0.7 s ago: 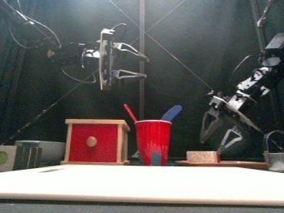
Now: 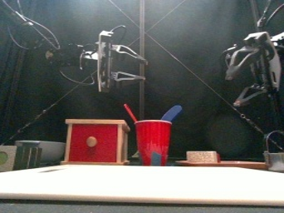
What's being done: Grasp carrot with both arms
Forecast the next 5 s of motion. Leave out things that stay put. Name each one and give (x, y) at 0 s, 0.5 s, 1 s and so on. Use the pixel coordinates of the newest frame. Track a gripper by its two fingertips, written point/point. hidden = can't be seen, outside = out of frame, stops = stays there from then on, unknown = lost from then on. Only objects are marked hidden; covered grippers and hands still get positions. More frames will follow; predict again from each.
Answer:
orange toy carrot with green leaf: hidden hidden hidden hidden hidden hidden hidden hidden hidden (256, 131) (200, 113)
robot's left gripper: (137, 77)/(140, 56) (137, 78)/(139, 57) (134, 81)/(136, 60) (129, 90)/(129, 69) (124, 94)/(123, 73) (121, 97)/(121, 75) (119, 99)/(118, 78) (119, 99)/(118, 78) (118, 96)/(117, 75) (116, 95)/(115, 74) (117, 89)/(112, 69)
robot's right gripper: (230, 74)/(237, 99) (266, 56)/(280, 89) outside outside outside outside outside outside outside (276, 102)/outside (192, 93)/(207, 112)

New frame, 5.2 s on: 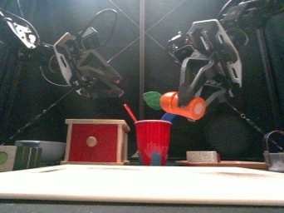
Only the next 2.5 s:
orange toy carrot with green leaf: (177, 105) (166, 103) (159, 103) (156, 105) stops
robot's left gripper: (117, 88)/(112, 70) (124, 82)/(118, 70) (131, 93)/(124, 84) (131, 93)/(125, 87) (131, 89)/(123, 82) (133, 96)/(124, 89)
robot's right gripper: (180, 94)/(193, 111) (170, 96)/(182, 113) (164, 92)/(177, 110) (159, 93)/(172, 112) stops

